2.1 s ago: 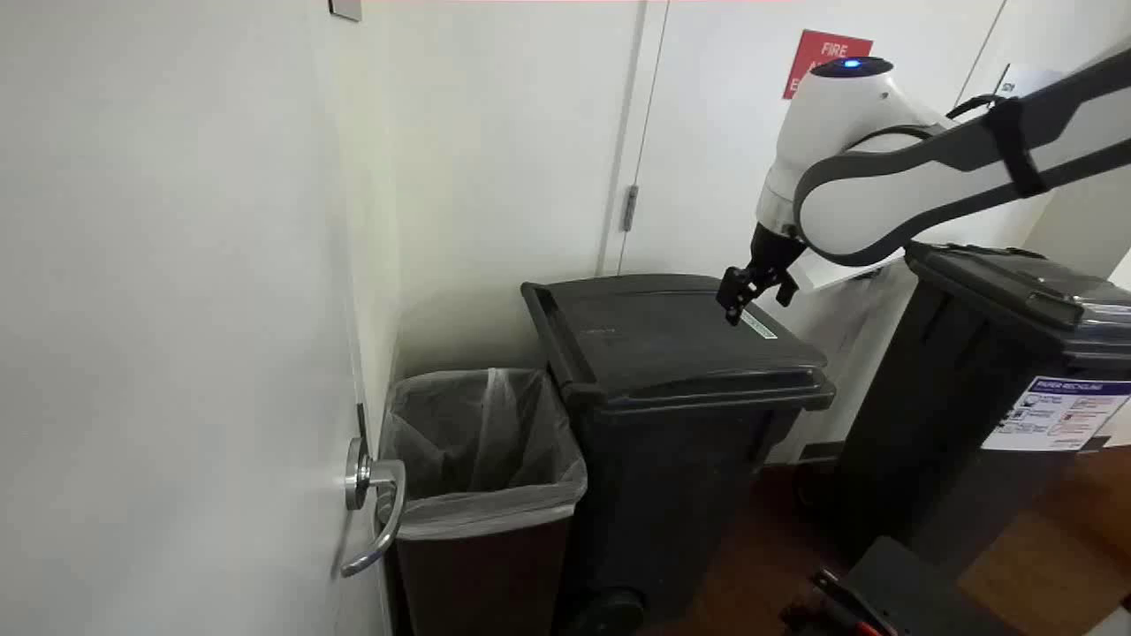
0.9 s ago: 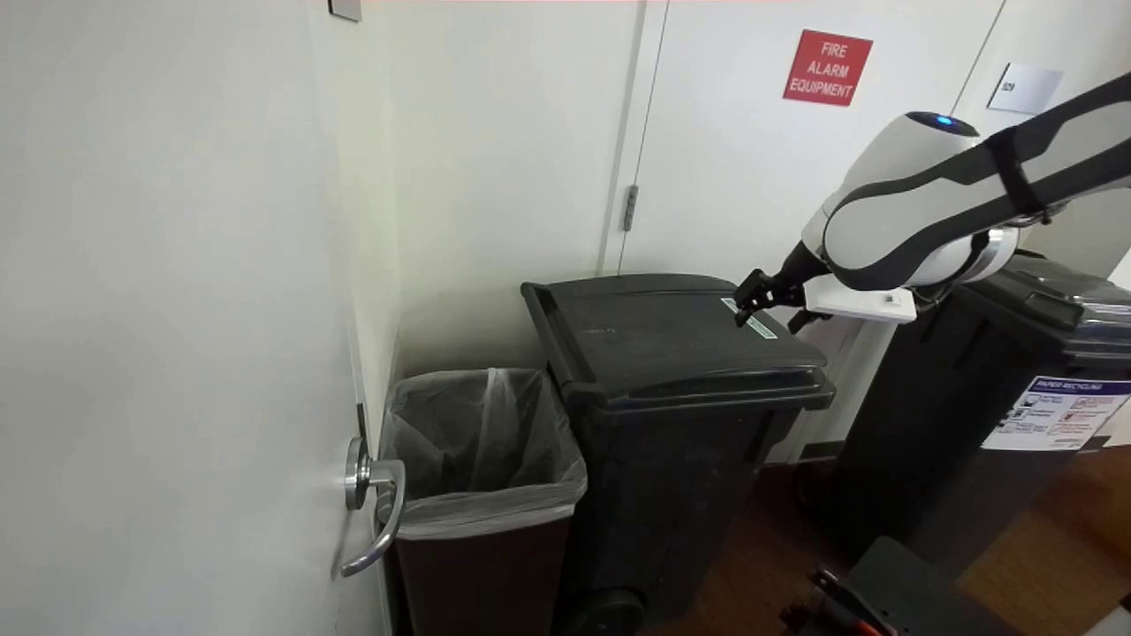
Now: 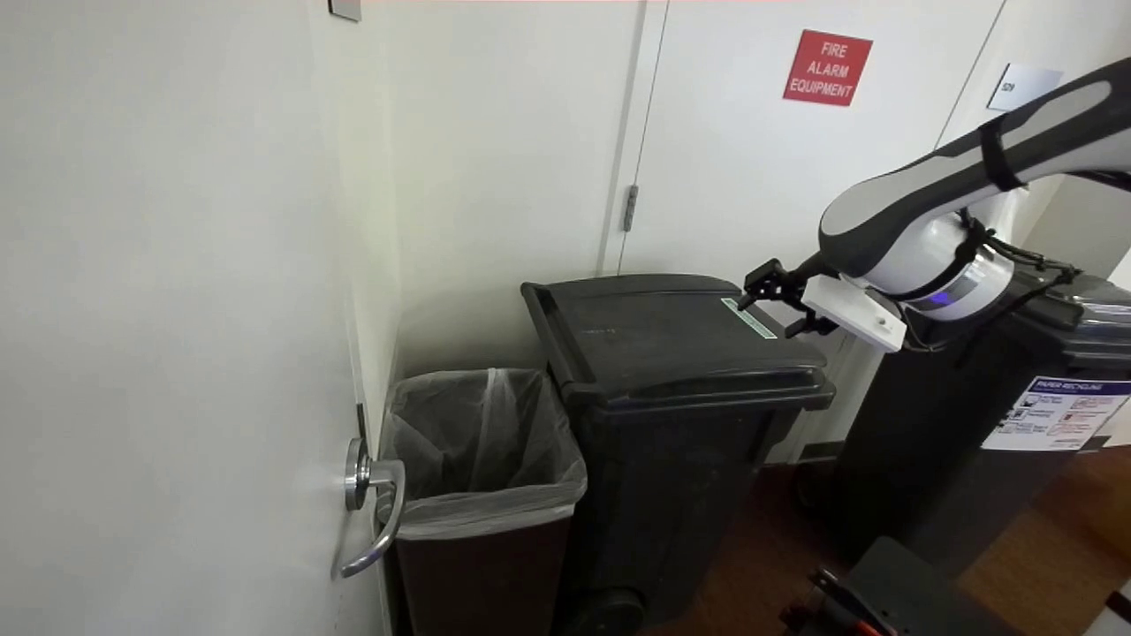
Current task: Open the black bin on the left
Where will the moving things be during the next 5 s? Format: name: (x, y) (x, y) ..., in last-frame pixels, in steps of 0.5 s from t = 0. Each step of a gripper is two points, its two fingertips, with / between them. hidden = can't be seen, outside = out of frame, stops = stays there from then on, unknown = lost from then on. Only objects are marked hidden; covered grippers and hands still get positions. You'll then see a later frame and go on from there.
gripper: (789, 332)/(745, 308) (808, 345)/(774, 307) (820, 354)/(790, 313) (827, 366)/(800, 323) (815, 378)/(797, 334) (820, 371)/(807, 327) (810, 377)/(800, 333) (811, 375)/(806, 332) (799, 386)/(792, 344) (788, 371)/(782, 336) (780, 365)/(777, 351)

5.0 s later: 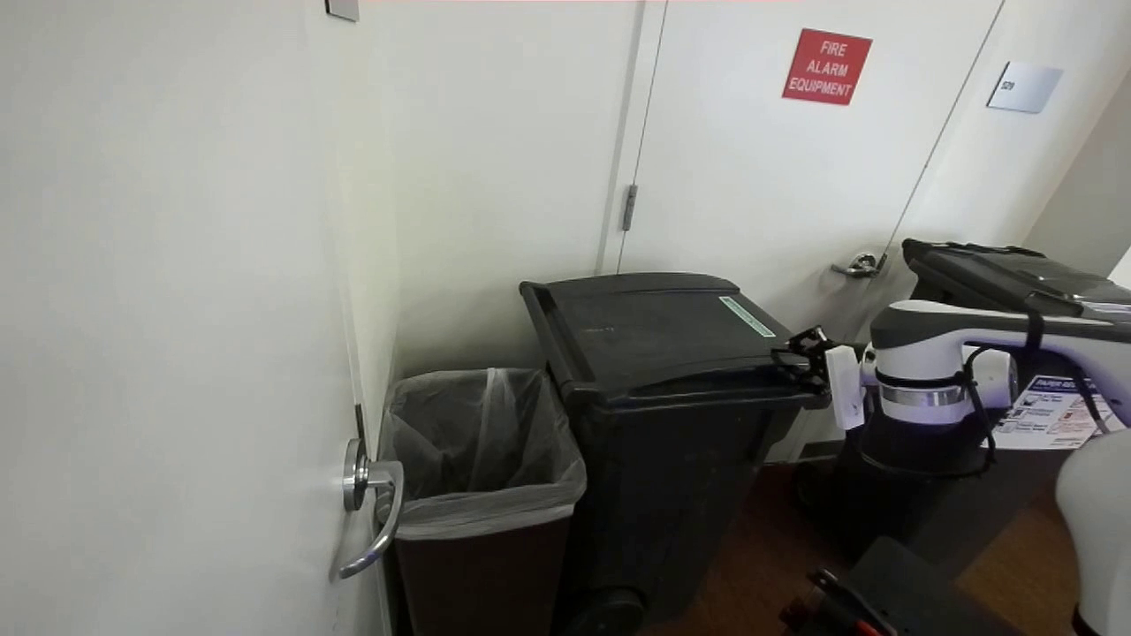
black wheelie bin lid with green label: (673, 334) (675, 331) (680, 313) (680, 294) (675, 271) (663, 247) (652, 230) (649, 228) (656, 232) (643, 213) (635, 208)
gripper: (780, 365)/(777, 351) (783, 355)/(781, 346) (793, 316)/(790, 307) (793, 277)/(789, 268) (784, 239)/(778, 231) (757, 203)/(750, 196) (728, 183)/(720, 177) (725, 185)/(717, 179) (732, 189)/(724, 183) (714, 168)/(705, 163) (700, 156)/(690, 152)

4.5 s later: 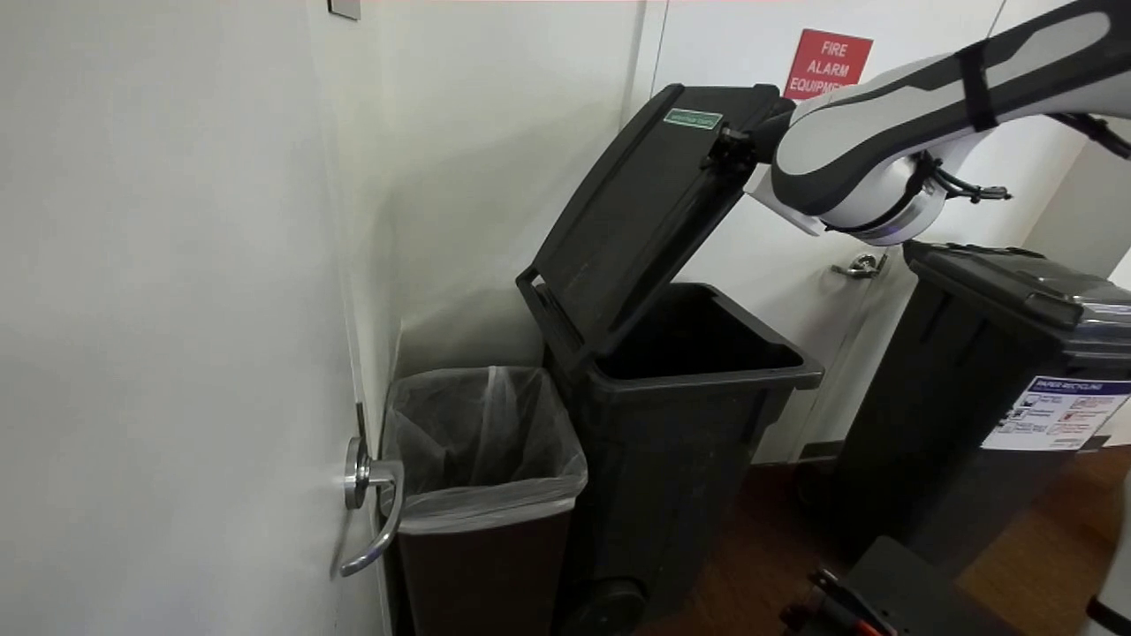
black wheelie bin lid with green label: (643, 214) (635, 208) (628, 203) (622, 197) (610, 191) (594, 184) (571, 179) (551, 177) (538, 177) stops
gripper: (715, 169)/(706, 164) (700, 156)/(690, 152) (703, 157)/(692, 156) (696, 154)/(685, 155) (671, 145)/(659, 148) (640, 133)/(628, 138) (596, 120)/(584, 127) (557, 118)/(546, 126) (535, 130)/(524, 139) (533, 134)/(523, 143) (528, 143)/(518, 152)

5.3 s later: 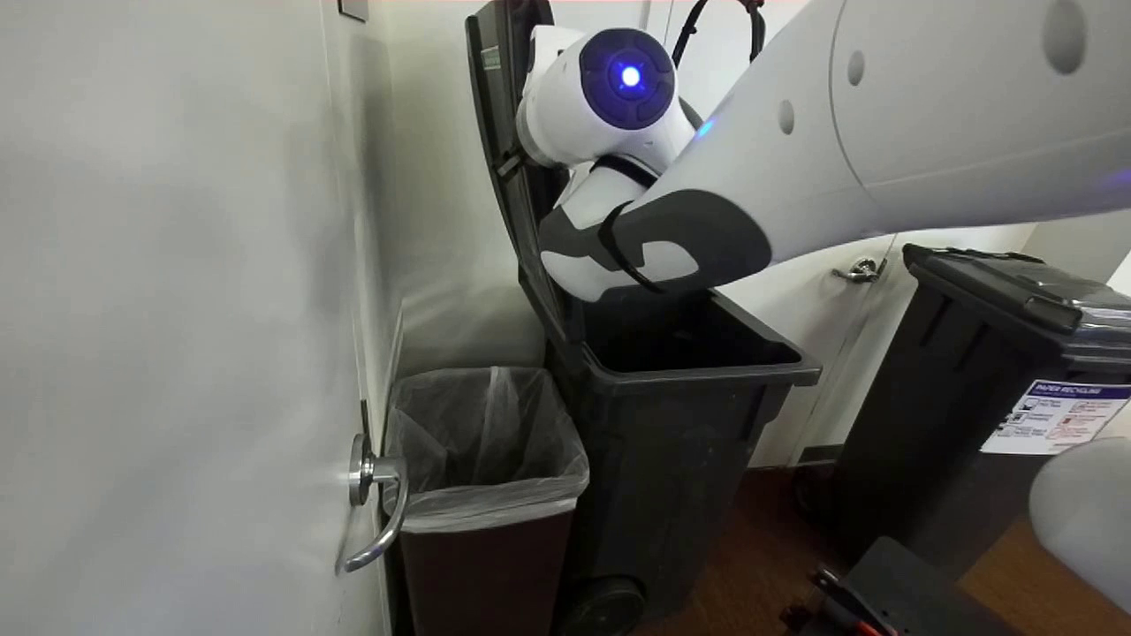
black wheelie bin lid with green label: (532, 178) (542, 177) (549, 177) (538, 177) (520, 181) (513, 184) (517, 182) (510, 185) (478, 201) (469, 208) (501, 205)
gripper: (525, 144)/(516, 153) (538, 141)/(510, 168) (554, 136)/(522, 159) (537, 136)/(528, 140) (498, 147)/(495, 148) (493, 147)/(491, 148) (497, 147)/(494, 147) (492, 151)/(488, 152) (439, 193)/(436, 194) (430, 201)/(413, 211) (428, 188)/(378, 222)

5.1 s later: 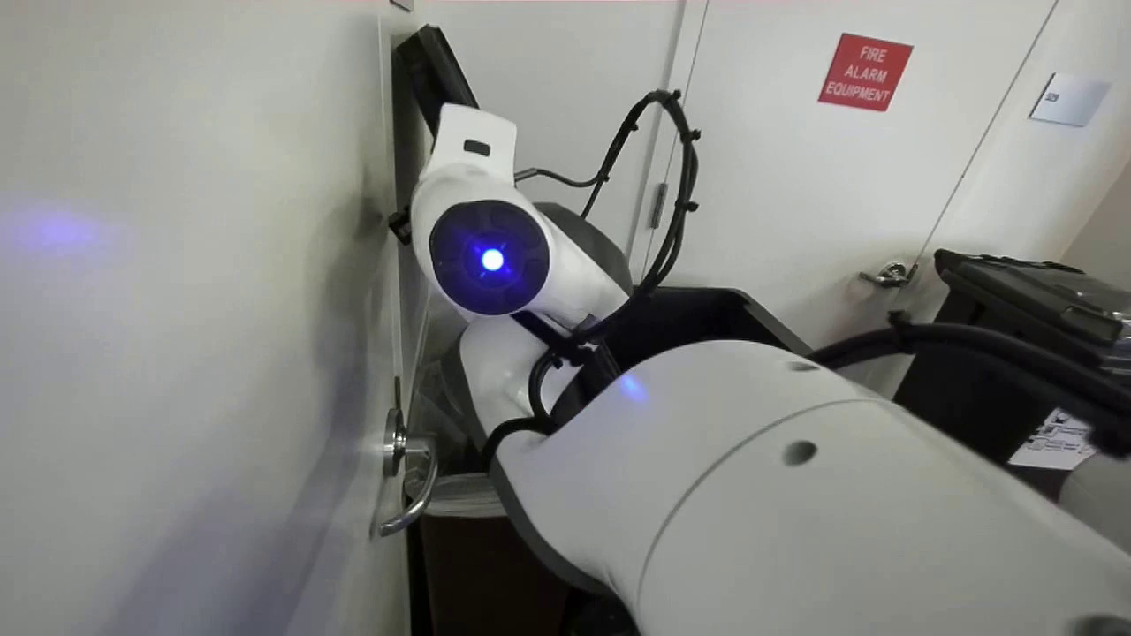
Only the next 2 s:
gripper: (431, 184)/(376, 222) (440, 186)/(382, 233) (478, 201)/(412, 240) (548, 188)/(476, 208) (600, 206)/(532, 208)

